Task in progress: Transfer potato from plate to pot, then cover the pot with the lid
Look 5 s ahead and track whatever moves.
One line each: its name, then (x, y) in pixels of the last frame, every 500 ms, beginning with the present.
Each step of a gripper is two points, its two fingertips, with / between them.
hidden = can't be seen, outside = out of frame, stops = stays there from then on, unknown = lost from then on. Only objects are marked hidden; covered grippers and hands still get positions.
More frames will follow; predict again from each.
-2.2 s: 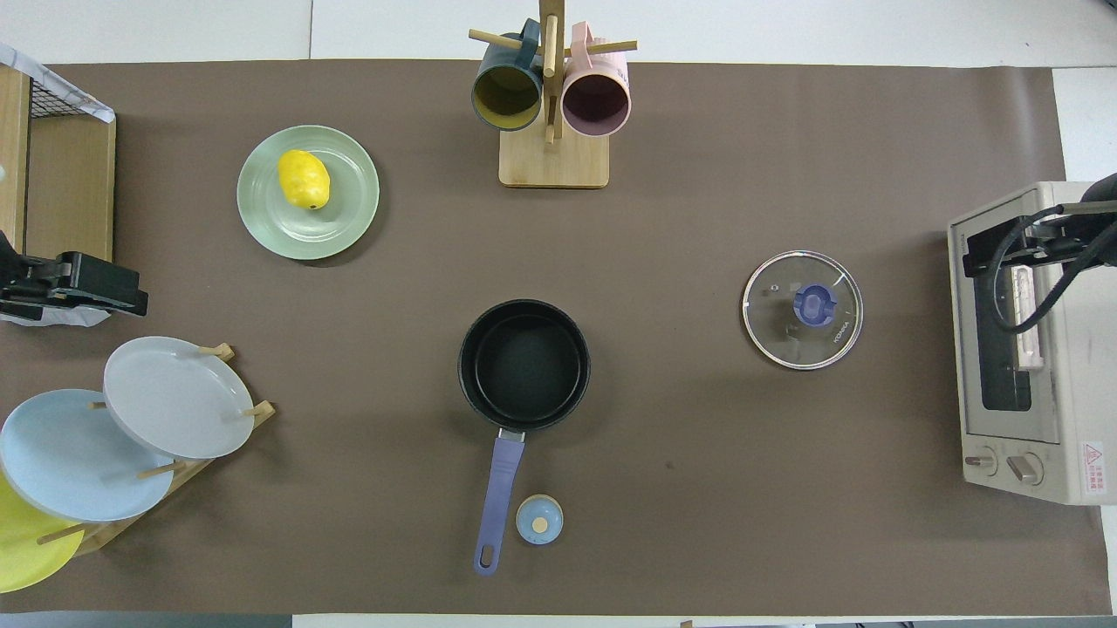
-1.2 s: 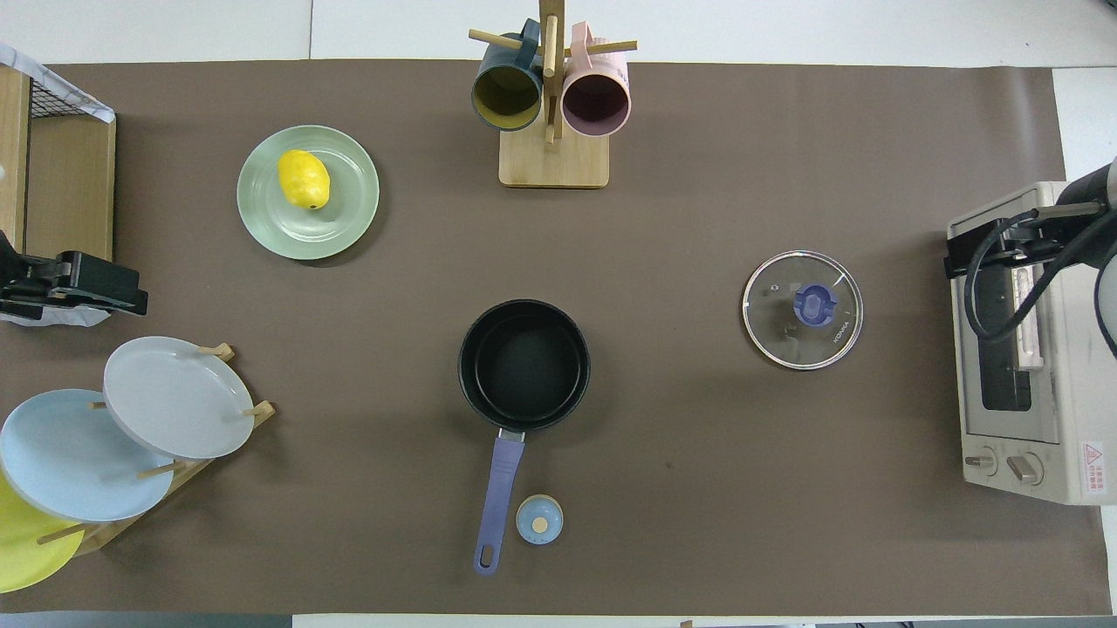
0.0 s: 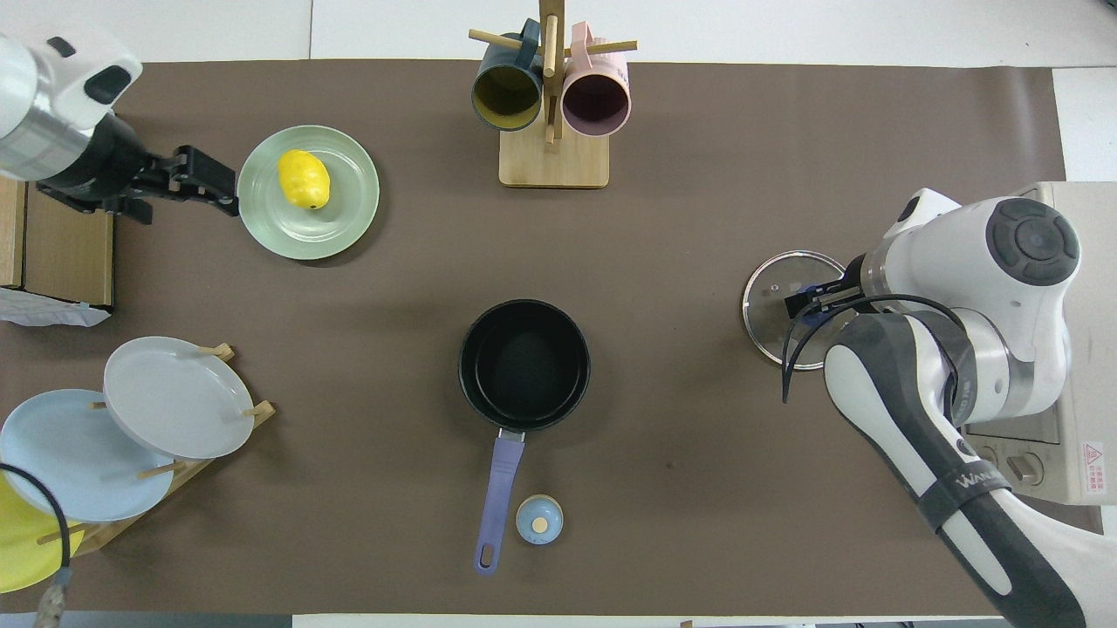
yellow potato: (304, 180) (304, 180) (304, 180) (304, 180) (304, 180) (303, 174) (325, 197) (407, 276) (520, 372) (529, 380) hidden
glass lid with blue knob: (801, 310) (801, 310) (801, 310) (801, 310) (801, 310) (801, 310) (800, 310) (768, 311) (709, 315) stops
robot's left gripper: (228, 206)/(147, 215) (322, 160)/(259, 170) (314, 147)/(252, 162) (332, 159)/(273, 177) (331, 165)/(276, 185) (324, 169)/(287, 183) (324, 155)/(279, 172) (470, 279)/(421, 290) (552, 363)/(509, 365) (552, 369)/(511, 369) (553, 384)/(514, 382)
robot's right gripper: (861, 288)/(798, 305) (845, 287)/(787, 309) (840, 289)/(784, 316) (838, 295)/(783, 321) (836, 294)/(784, 319) (834, 294)/(787, 315) (829, 296)/(791, 313) (799, 285)/(756, 300) (739, 300)/(692, 313) stops

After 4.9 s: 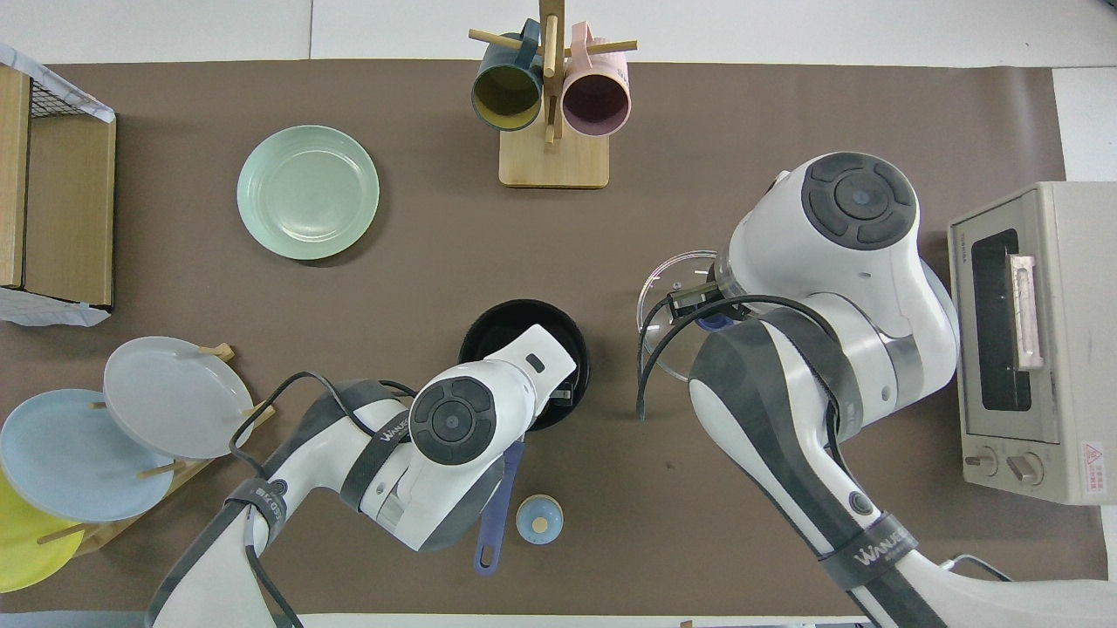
glass lid with blue knob: (703, 316) (703, 316) (700, 316) (575, 357) hidden hidden (525, 365) stops
robot's left gripper: (552, 382)/(512, 380) (560, 383)/(503, 376) (466, 299)/(390, 297) (226, 252)/(140, 250) (169, 277)/(82, 275) (149, 284)/(59, 281) (124, 296)/(27, 292) (133, 308)/(37, 303) (139, 303)/(44, 300) (131, 300)/(32, 301) (121, 298)/(21, 300)
robot's right gripper: (735, 303)/(688, 315) (735, 303)/(688, 315) (732, 302)/(685, 314) (620, 344)/(568, 350) (552, 367)/(503, 373) (545, 362)/(498, 371) (545, 360)/(499, 370) (546, 358)/(500, 367) (548, 355)/(502, 365) (584, 330)/(513, 341) (738, 261)/(653, 279)

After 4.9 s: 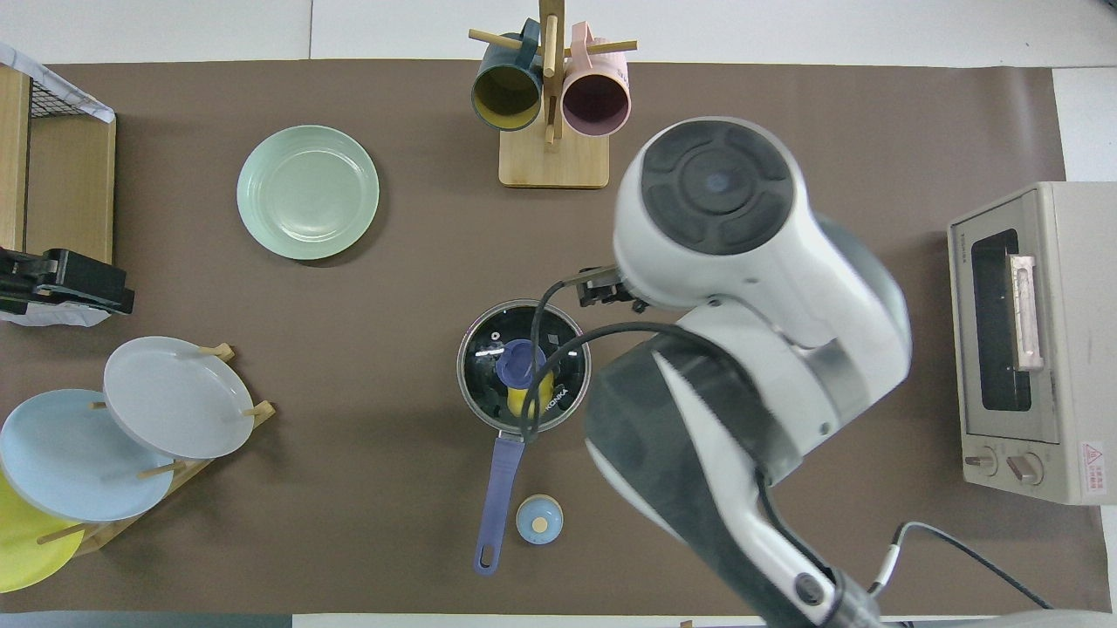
robot's right gripper: (700, 274)/(617, 292) (923, 252)/(830, 274) (997, 266)/(903, 280) (1030, 281)/(935, 293) (1063, 275)/(969, 279) (1073, 277)/(979, 279) (1083, 277)/(989, 277) stops

